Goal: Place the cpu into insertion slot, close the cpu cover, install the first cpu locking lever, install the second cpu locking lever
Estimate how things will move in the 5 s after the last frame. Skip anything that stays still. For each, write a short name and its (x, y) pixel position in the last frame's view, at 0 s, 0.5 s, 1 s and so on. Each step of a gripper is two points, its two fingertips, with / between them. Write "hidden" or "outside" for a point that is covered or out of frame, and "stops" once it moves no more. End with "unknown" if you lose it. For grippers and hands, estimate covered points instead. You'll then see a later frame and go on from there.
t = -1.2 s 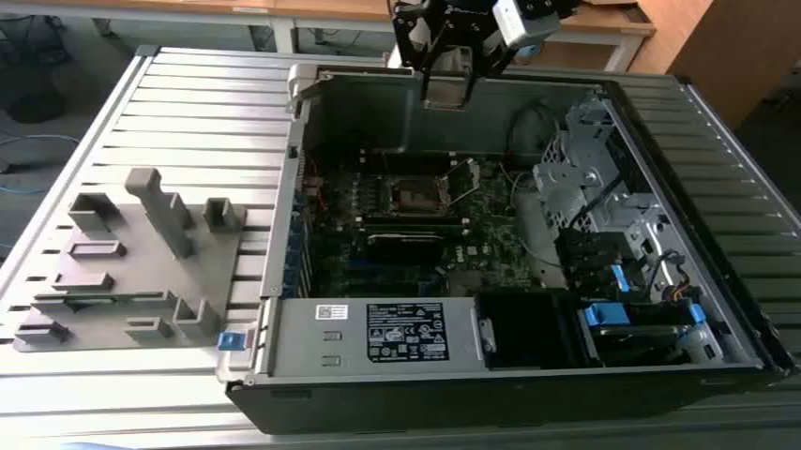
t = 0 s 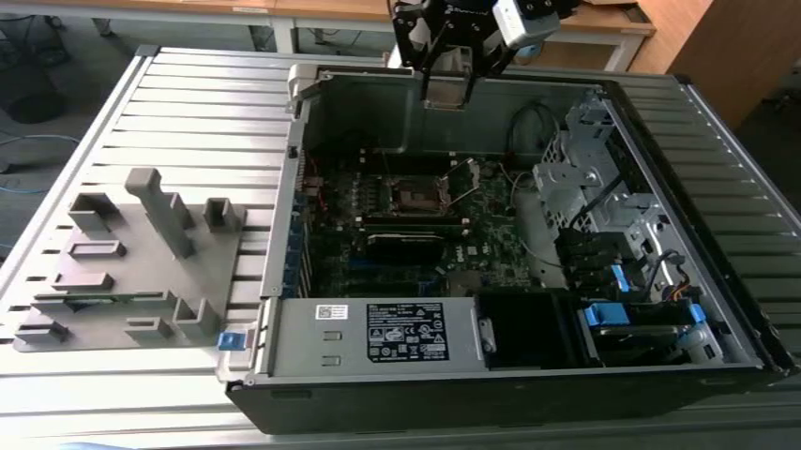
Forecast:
silver cpu chip: (446, 93) (445, 95) (445, 97) (445, 99) (444, 101) (444, 102) (443, 103) (443, 105) stops

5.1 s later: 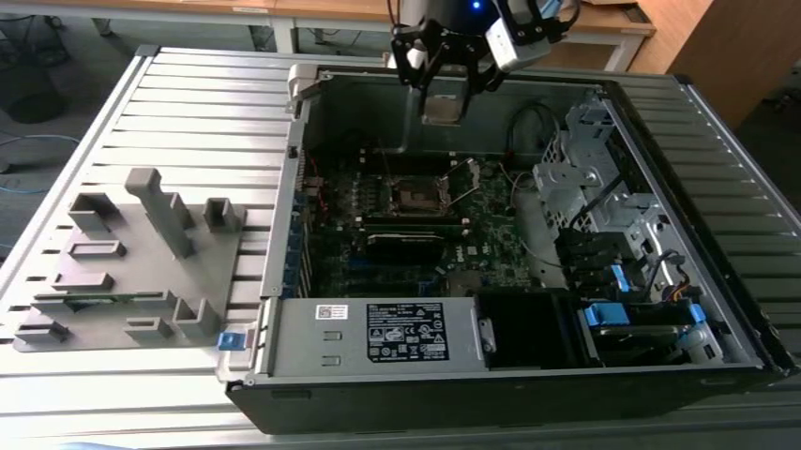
silver cpu chip: (442, 111) (441, 113) (441, 115) (441, 116) (441, 118) (441, 119) (441, 121) (440, 124) (438, 127) (437, 131) (435, 135)
gripper: (456, 112)/(423, 111) (456, 116)/(422, 115) (456, 116)/(422, 115) (455, 119)/(422, 117) (455, 120)/(422, 119) (455, 121)/(422, 120) (455, 124)/(422, 123) (454, 125)/(421, 125) (453, 129)/(420, 128) stops

